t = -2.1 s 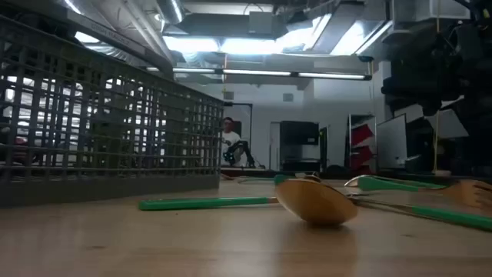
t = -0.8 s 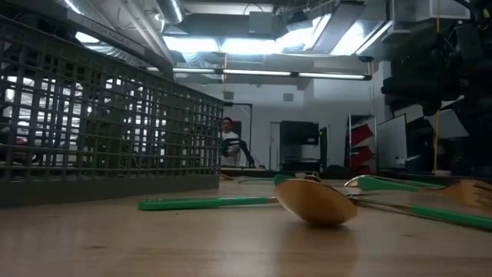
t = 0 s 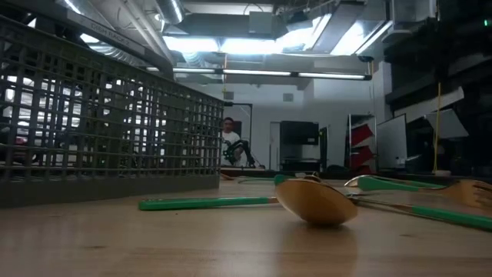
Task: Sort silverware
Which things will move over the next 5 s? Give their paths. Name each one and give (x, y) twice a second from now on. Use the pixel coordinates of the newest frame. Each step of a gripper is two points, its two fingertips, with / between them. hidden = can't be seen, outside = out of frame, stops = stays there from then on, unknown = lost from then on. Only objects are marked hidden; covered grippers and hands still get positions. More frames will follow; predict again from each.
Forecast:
green-handled gold fork: (404, 182) (404, 182) (404, 182) (404, 182) (404, 182) (404, 182) (406, 177) (375, 155) (296, 89) (245, 25) (205, 35)
robot's left gripper: (133, 72)/(131, 68) (133, 72)/(132, 68) (133, 72)/(132, 68) (133, 73)/(132, 68) (133, 72)/(132, 69) (133, 72)/(131, 69) (133, 72)/(131, 69) (133, 72)/(131, 69) (134, 66)/(132, 62) stops
robot's right gripper: (382, 53)/(384, 60) (407, 81)/(415, 84) (414, 131)/(423, 130) (413, 162)/(422, 161) (409, 182)/(419, 182) (411, 189)/(418, 189) (411, 183)/(413, 183) (371, 156)/(373, 156) (280, 71)/(280, 73) (240, 19)/(241, 21) (194, 22)/(194, 24)

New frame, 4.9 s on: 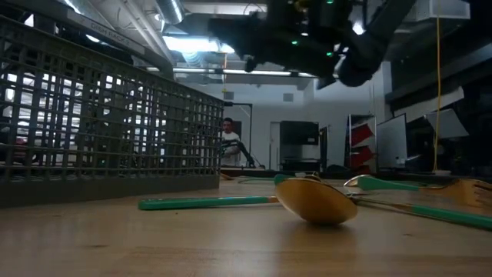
green-handled gold fork: (210, 31) (187, 52) (175, 82) (179, 93) (182, 105) (185, 114) stops
robot's left gripper: (134, 62)/(132, 58) (134, 63)/(132, 59) (134, 63)/(132, 59) (134, 55)/(132, 50) (131, 36)/(129, 30) (130, 30)/(128, 23) (150, 15)/(149, 8) outside (261, 7)/outside (278, 83)/(280, 75) (281, 142)/(284, 140)
robot's right gripper: (207, 22)/(207, 24) (181, 47)/(181, 48) (181, 82)/(182, 86) (187, 70)/(189, 77) (232, 88)/(235, 87) (254, 115)/(255, 116) (266, 128)/(267, 129) (285, 120)/(286, 120) (311, 111)/(311, 113) (316, 105)/(316, 108) (319, 107)/(320, 110)

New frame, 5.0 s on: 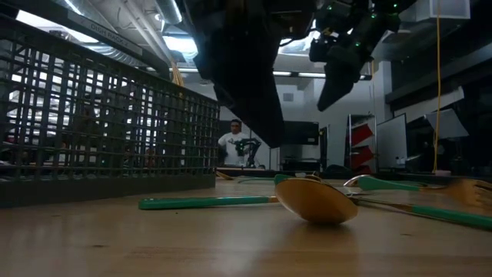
green-handled gold knife: (257, 201) (257, 201) (257, 201) (257, 201) (257, 200) (257, 199) (261, 185) (267, 163) (262, 132) (241, 90) (220, 48)
robot's left gripper: (281, 142)/(284, 140) (280, 178)/(290, 179) (286, 177)/(298, 175) (280, 200)/(292, 202) (272, 205)/(278, 207) (275, 205)/(277, 206) (277, 197)/(281, 198) (297, 176)/(301, 175) (306, 105)/(311, 103) (275, 45)/(279, 44) (233, 32)/(236, 32)
robot's right gripper: (319, 107)/(320, 110) (324, 97)/(324, 101) (339, 51)/(339, 57) outside/(364, 8) outside (403, 14)/(392, 30) (402, 39)/(392, 54) (402, 40)/(392, 54) (402, 40)/(392, 54) (401, 41)/(391, 54) (361, 45)/(355, 57)

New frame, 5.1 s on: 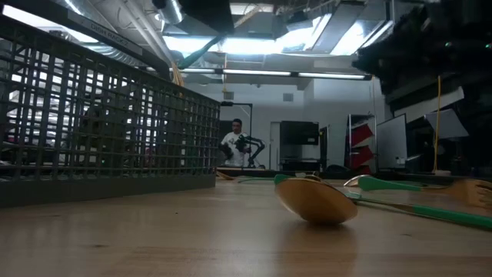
green-handled gold fork: (185, 114) (187, 114) (190, 114) (196, 114) stops
green-handled gold knife: (215, 40) (212, 51) (209, 65) (209, 87) (211, 105) (213, 108) (215, 111) stops
robot's left gripper: (228, 32)/(231, 31) (211, 47)/(215, 47) (210, 64)/(215, 64) (211, 68)/(216, 68) (208, 68)/(220, 69) (200, 31)/(211, 29) (199, 28)/(208, 23) (196, 32)/(202, 30) (178, 53)/(182, 54) (167, 53)/(171, 53) (168, 52)/(171, 52)
robot's right gripper: (355, 54)/(350, 65) (342, 67)/(338, 77) (342, 66)/(338, 76) (342, 67)/(338, 76) (342, 67)/(338, 76) (349, 57)/(342, 68) (350, 55)/(342, 67) (379, 89)/(377, 105) (426, 118)/(431, 138) (453, 146)/(467, 165) (460, 173)/(476, 190)

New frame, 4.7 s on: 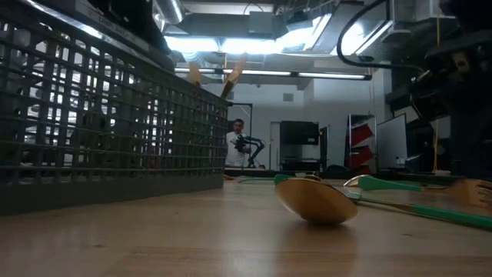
green-handled gold knife: (216, 112) (216, 112) (216, 112) (216, 112) (216, 112) (216, 112) (216, 112) (216, 112) (220, 111) (225, 110) (226, 109)
green-handled gold fork: (432, 190) (432, 190) (420, 162) (387, 112) (322, 40) (275, 23) (239, 33) (222, 44) (213, 45) (203, 63) (193, 73)
robot's left gripper: (168, 52)/(171, 52) (168, 52)/(172, 52) (168, 52)/(172, 52) (171, 39)/(173, 38) (173, 18)/(175, 14) outside outside outside outside outside outside
robot's right gripper: (458, 162)/(472, 179) (459, 184)/(475, 198) (454, 189)/(455, 190) (410, 122)/(410, 122) (338, 50)/(338, 50) (298, 29)/(297, 28) (259, 31)/(259, 30) (233, 29)/(233, 28) (221, 33)/(220, 32) (205, 36)/(204, 35) (197, 44)/(196, 43)

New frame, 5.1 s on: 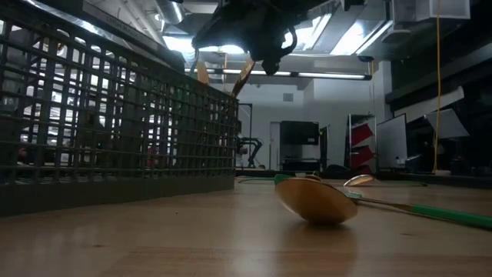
green-handled gold fork: (191, 74) (178, 105) (174, 117) stops
robot's left gripper: outside outside outside (192, 8)/(196, 5) (190, 31)/(194, 25) (181, 58)/(186, 53) stops
robot's right gripper: (196, 44)/(195, 43) (201, 51)/(190, 36) (228, 40)/(221, 25) (265, 19)/(265, 7) (305, 82)/(304, 78) (267, 109)/(266, 110) (250, 149)/(250, 148) (248, 165)/(250, 165) (246, 166)/(249, 167) (251, 162)/(253, 163) (264, 170)/(266, 170)

